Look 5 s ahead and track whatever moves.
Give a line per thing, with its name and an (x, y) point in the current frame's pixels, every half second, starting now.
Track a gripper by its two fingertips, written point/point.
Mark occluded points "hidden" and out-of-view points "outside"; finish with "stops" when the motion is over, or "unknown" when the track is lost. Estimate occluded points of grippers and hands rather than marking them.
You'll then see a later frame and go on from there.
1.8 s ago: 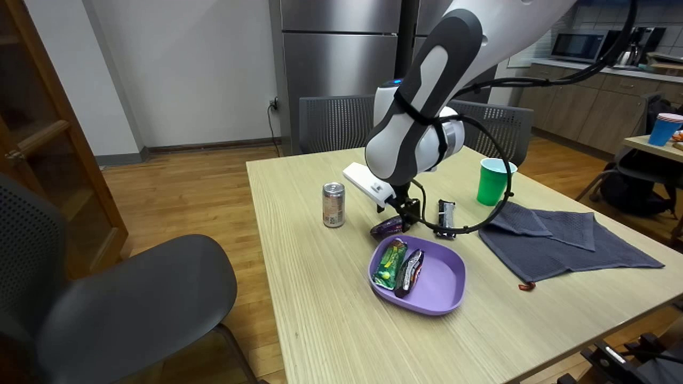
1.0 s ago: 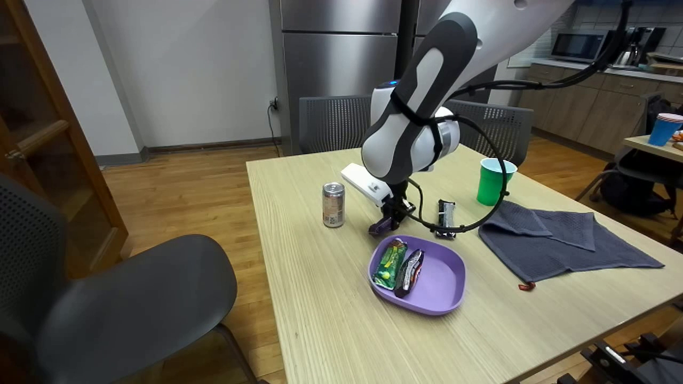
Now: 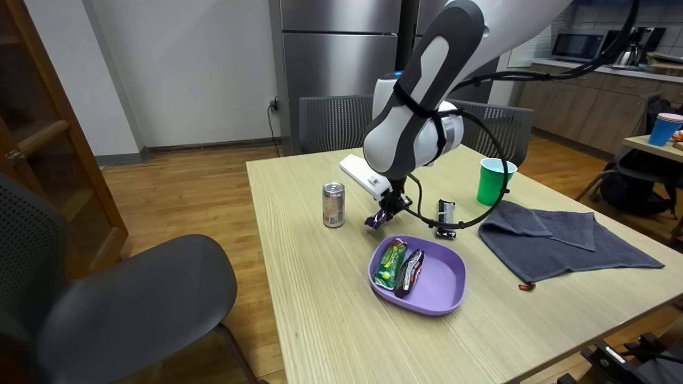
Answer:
purple snack bar: (382, 215) (389, 217) (396, 218) (408, 234) (421, 254) (426, 264) (427, 266) (430, 272) (433, 279) stops
gripper: (388, 220)/(385, 217) (393, 216)/(389, 213) (401, 220)/(396, 217) (415, 233)/(409, 231) (428, 252)/(421, 250) (431, 260)/(425, 257) (431, 262)/(425, 260) (436, 265)/(422, 260) (450, 265)/(412, 252) (459, 254)/(416, 238) (467, 232)/(427, 217)

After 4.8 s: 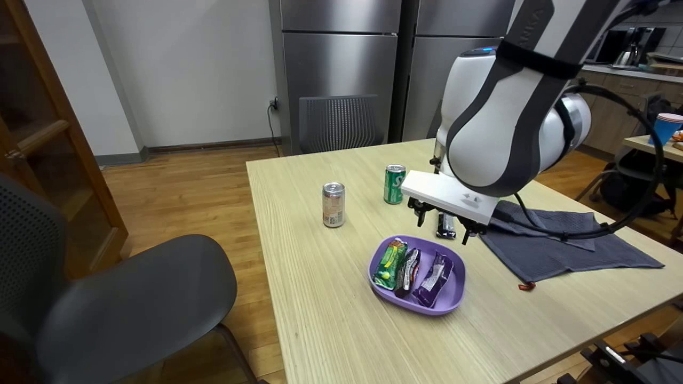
black and silver snack bar: (446, 220) (446, 220) (446, 220) (446, 220) (446, 220) (445, 219) (441, 218) (437, 217) (434, 210) (432, 204) (428, 205)
gripper: (463, 241)/(422, 225) (470, 224)/(431, 210) (470, 220)/(434, 207) (468, 218)/(434, 206) (464, 220)/(431, 208) (460, 221)/(428, 211) (455, 223)/(428, 214) (444, 218)/(434, 215) (443, 211)/(435, 209) (440, 204)/(432, 202) (438, 201)/(430, 198)

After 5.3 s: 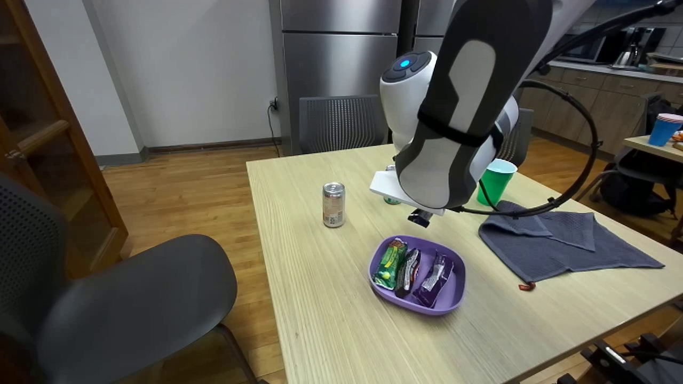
black and silver snack bar: (426, 209) (422, 228) (420, 246) (418, 262) (416, 269) (415, 274) (416, 276) (419, 276) (420, 273) (415, 269) (415, 268)
gripper: (438, 206)/(429, 204) (439, 222)/(429, 219) (439, 235)/(429, 233) (437, 252)/(427, 249) (436, 259)/(426, 257) (434, 267)/(424, 265) (433, 271)/(423, 270) (433, 273)/(423, 272) (438, 267)/(413, 266) (443, 260)/(402, 257) (444, 252)/(403, 248)

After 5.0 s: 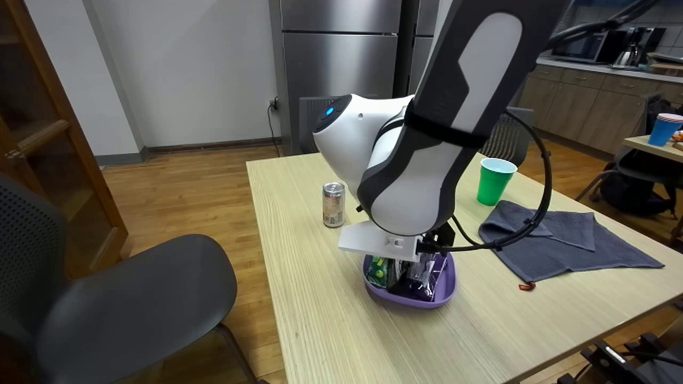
gripper: (444, 252)/(403, 248) (448, 238)/(407, 232) (458, 228)/(419, 219) (473, 228)/(437, 214) (489, 229)/(455, 212) (509, 226)/(476, 207) (524, 227)/(492, 205) (529, 228)/(499, 204) (536, 233)/(506, 210) stops

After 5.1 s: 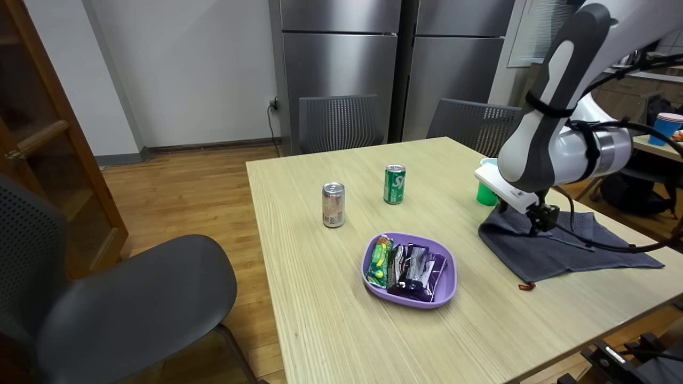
gripper: (532, 235)/(504, 213) (527, 236)/(499, 215) (525, 238)/(497, 217) (522, 237)/(495, 215) (519, 233)/(492, 212) (518, 232)/(491, 211) (518, 234)/(491, 212) (518, 234)/(492, 212) (513, 232)/(495, 217) (504, 224)/(498, 219) (504, 223)/(497, 218)

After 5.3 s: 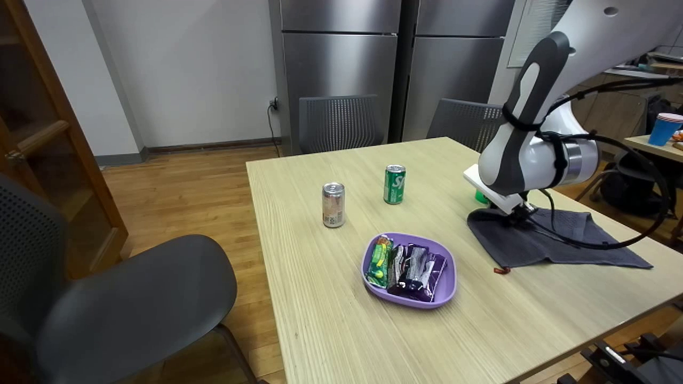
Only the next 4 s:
gripper: (508, 226)/(493, 214) (520, 227)/(492, 207) (533, 227)/(504, 207) (544, 229)/(514, 208) (549, 230)/(519, 210) (550, 231)/(520, 211) (546, 231)/(522, 214) (536, 227)/(529, 222) (532, 221)/(530, 220)

